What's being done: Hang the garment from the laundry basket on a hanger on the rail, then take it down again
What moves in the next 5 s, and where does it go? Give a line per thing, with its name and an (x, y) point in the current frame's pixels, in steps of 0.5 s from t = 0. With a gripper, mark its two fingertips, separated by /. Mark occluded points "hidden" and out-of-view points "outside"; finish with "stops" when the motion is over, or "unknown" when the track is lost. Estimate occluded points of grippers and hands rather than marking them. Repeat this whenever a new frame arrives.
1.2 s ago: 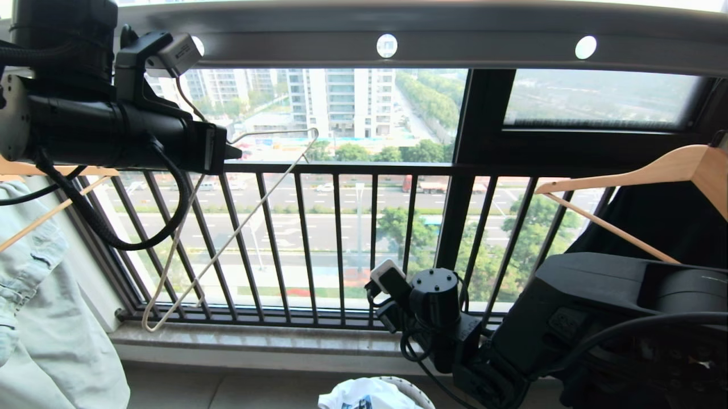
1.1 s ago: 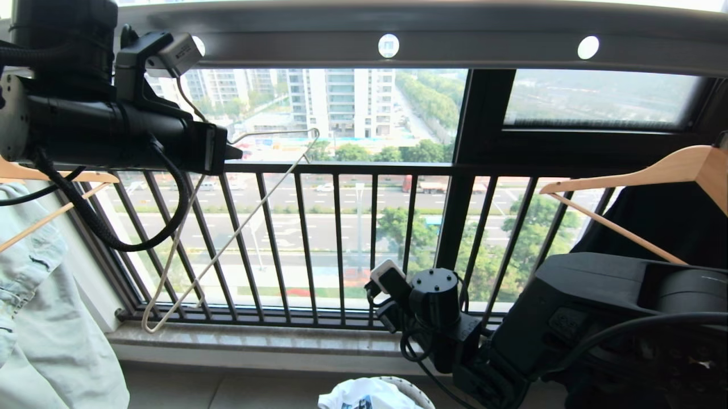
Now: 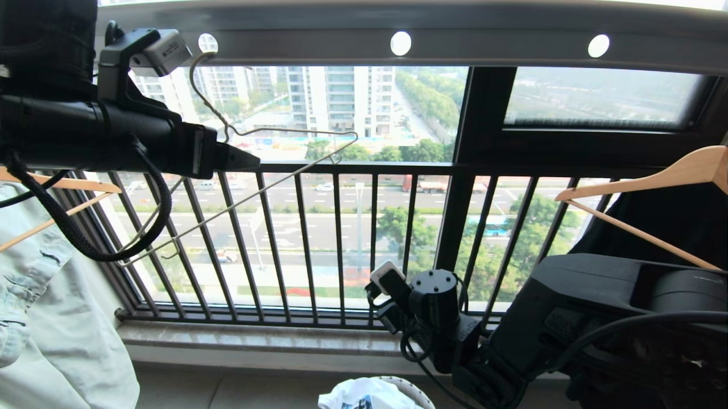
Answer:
white wire hanger: (231, 172) (230, 188) (229, 204) (234, 203) (245, 195) (265, 188) (249, 194) (241, 203) (213, 213) (207, 217) (230, 209)
robot's left gripper: (208, 151)/(260, 160) (179, 152)/(239, 162) (35, 138)/(103, 146) outside outside outside outside outside outside stops
robot's right gripper: (391, 281)/(391, 280) (391, 279)/(391, 279) (391, 275)/(392, 274) (396, 268)/(396, 268) (434, 235)/(435, 235) (543, 192)/(545, 191) outside outside outside outside outside

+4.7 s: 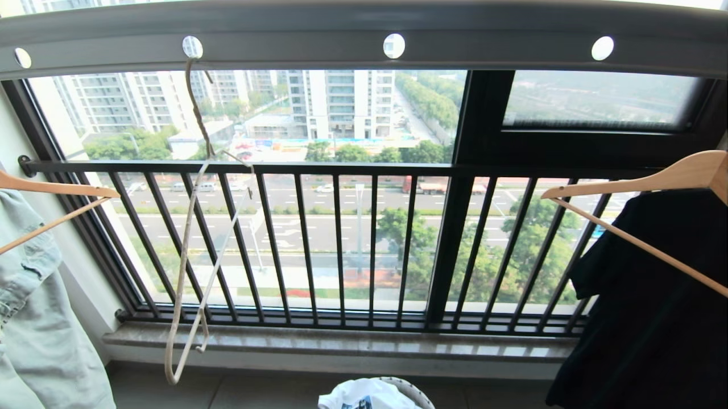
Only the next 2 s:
white wire hanger: (209, 217) (240, 205) (219, 207) (222, 204) (164, 224)

